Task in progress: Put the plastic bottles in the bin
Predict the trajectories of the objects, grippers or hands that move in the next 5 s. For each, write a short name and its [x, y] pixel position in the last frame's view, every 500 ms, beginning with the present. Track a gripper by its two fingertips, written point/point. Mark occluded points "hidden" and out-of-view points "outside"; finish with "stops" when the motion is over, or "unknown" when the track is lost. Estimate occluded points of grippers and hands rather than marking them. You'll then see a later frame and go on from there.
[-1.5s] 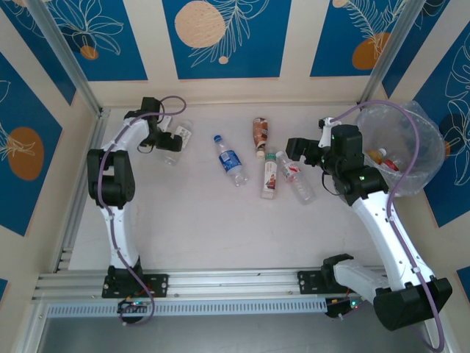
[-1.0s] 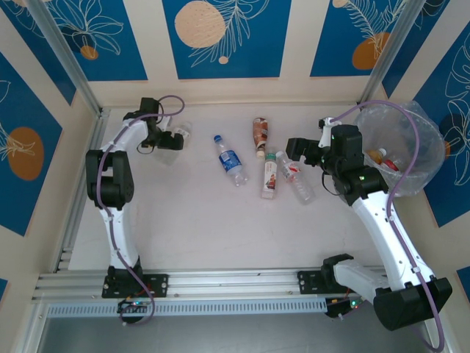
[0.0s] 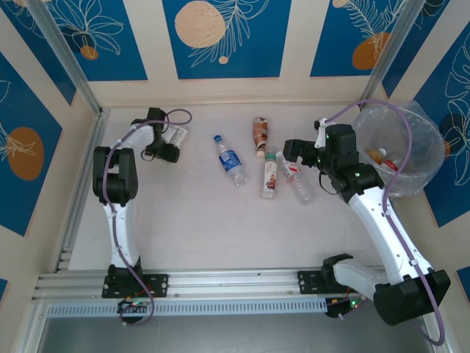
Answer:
clear bottle with white label: [175, 143] [197, 148] [218, 153] [239, 158] [252, 160] [257, 157] [258, 156] [259, 157] [285, 146] [311, 135] [356, 123]
robot's left gripper: [159, 156]/[174, 160] [168, 162]/[183, 166] [192, 170]/[207, 176] [218, 173]/[232, 183] [231, 173]/[243, 186] [235, 172]/[247, 184] [237, 172]/[251, 184] [238, 172]/[253, 184] [241, 164]/[259, 181] [222, 153]/[247, 164] [220, 155]/[245, 165]
robot's right gripper: [289, 145]/[316, 147] [276, 151]/[301, 152] [264, 154]/[287, 158] [258, 149]/[275, 155] [260, 139]/[271, 146] [261, 135]/[270, 140] [261, 136]/[269, 140] [261, 136]/[268, 139] [269, 135]/[277, 138] [316, 116]/[326, 119] [359, 107]/[371, 112]

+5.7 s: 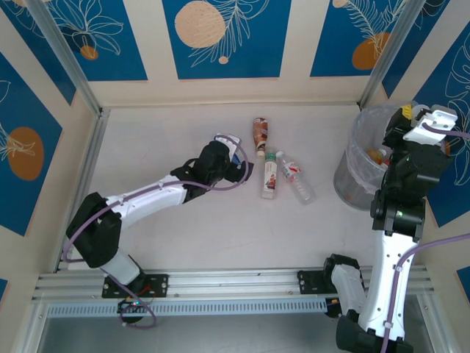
clear bottle with white label: [408, 128] hidden hidden hidden [402, 168] stops
robot's left gripper: [224, 154]/[248, 164] [233, 151]/[257, 162] [236, 152]/[259, 163] [224, 156]/[249, 160] [215, 164]/[240, 160] [216, 170]/[240, 163] [224, 174]/[247, 166] [230, 179]/[248, 172] [232, 178]/[246, 174] [228, 179]/[243, 178] [226, 185]/[240, 184]
robot's right gripper: [411, 107]/[429, 113] [420, 128]/[436, 134] [411, 133]/[443, 147] [377, 128]/[410, 142] [346, 124]/[377, 133] [310, 133]/[336, 136] [306, 138]/[331, 141] [310, 140]/[337, 143] [310, 141]/[337, 144] [300, 144]/[325, 145] [273, 147]/[295, 148]

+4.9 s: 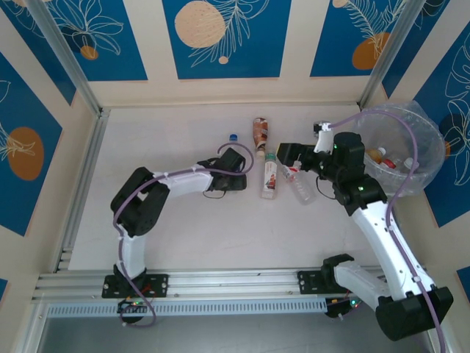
bottle with blue label and cap: [233, 165] [238, 159] [251, 151] [257, 151] [261, 153] [262, 152] [264, 152] [267, 152] [287, 150] [318, 146] [361, 138]
robot's left gripper: [226, 183]/[240, 182] [232, 180]/[243, 179] [246, 173]/[254, 173] [252, 174]/[257, 173] [254, 176]/[260, 176] [255, 175]/[260, 175] [252, 174]/[262, 176] [247, 170]/[258, 175] [226, 161]/[244, 165] [213, 160]/[235, 160] [217, 164]/[237, 162]
robot's right gripper: [280, 146]/[302, 147] [260, 147]/[280, 151] [257, 141]/[272, 150] [258, 129]/[271, 139] [255, 130]/[266, 137] [259, 131]/[267, 136] [260, 130]/[267, 134] [263, 131]/[271, 135] [278, 131]/[289, 133] [315, 123]/[328, 126] [373, 108]/[385, 116]

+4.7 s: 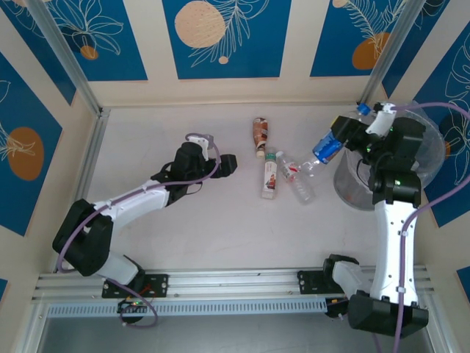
bottle with blue label and cap: [330, 145] [381, 134] [394, 139] [397, 149] hidden [411, 166] stops
bottle with green cap: [269, 176] [269, 176] [269, 176] [269, 176] [269, 176] [269, 176] [269, 176] [269, 176] [265, 172] [260, 169] [256, 165]
robot's left gripper: [212, 160]/[233, 159] [221, 164]/[240, 163] [226, 163]/[244, 162] [227, 165]/[245, 164] [228, 166]/[246, 164] [227, 168]/[246, 165] [221, 171]/[241, 166] [219, 175]/[239, 169] [218, 176]/[238, 169] stops
robot's right gripper: [337, 118]/[350, 123] [397, 108]/[409, 119] [436, 120]/[447, 134] [415, 128]/[434, 146] [409, 131]/[433, 156] [361, 116]/[389, 130] [291, 142]/[316, 143] [284, 166]/[308, 165] [281, 174]/[304, 170] [274, 171]/[296, 166] [277, 173]/[295, 168]

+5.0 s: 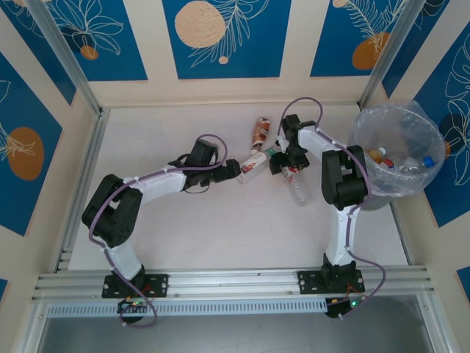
clear water bottle with red label: [293, 179] [297, 177] [298, 174] [303, 163] [311, 152] [334, 137] [369, 116] [394, 113] [386, 115] [380, 128] [382, 133]
robot's left gripper: [216, 177]/[237, 170] [216, 178]/[237, 171] [216, 178]/[237, 171] [216, 178]/[237, 171] [217, 178]/[238, 171] [234, 166]/[255, 163] [249, 161]/[268, 166] [250, 161]/[268, 167] [254, 160]/[272, 164] [257, 160]/[275, 164] [258, 161]/[275, 166]
robot's right gripper: [277, 173]/[296, 168] [285, 170]/[299, 169] [286, 166]/[300, 165] [290, 157]/[304, 156] [297, 139]/[312, 138] [326, 120]/[342, 123] [370, 91]/[388, 97] [401, 92]/[419, 101] [374, 99]/[397, 98] [365, 121]/[384, 113] [378, 122]/[398, 113]

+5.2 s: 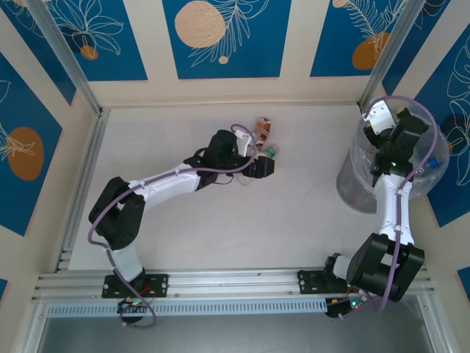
clear water bottle with red label: [383, 134] [380, 137] [375, 136] stops
bottle with green cap: [256, 165] [256, 165] [256, 165] [256, 165] [256, 165] [256, 165] [256, 165] [256, 164] [262, 154] [268, 155] [272, 156]
robot's left gripper: [258, 162]/[275, 166] [258, 161]/[276, 165] [258, 162]/[275, 165] [254, 163]/[273, 166] [243, 158]/[265, 161] [234, 163]/[257, 171] [234, 171]/[252, 179] [240, 175]/[252, 181] [244, 168]/[256, 174] [254, 169]/[264, 175] [259, 169]/[268, 175]
robot's right gripper: [377, 122]/[399, 112] [364, 122]/[396, 110] [346, 125]/[377, 117] [340, 123]/[370, 116] [337, 110]/[362, 116] [323, 122]/[346, 127] [323, 128]/[346, 135] [310, 130]/[331, 137] [300, 135]/[316, 149] [290, 130]/[299, 144] [287, 129]/[293, 136]

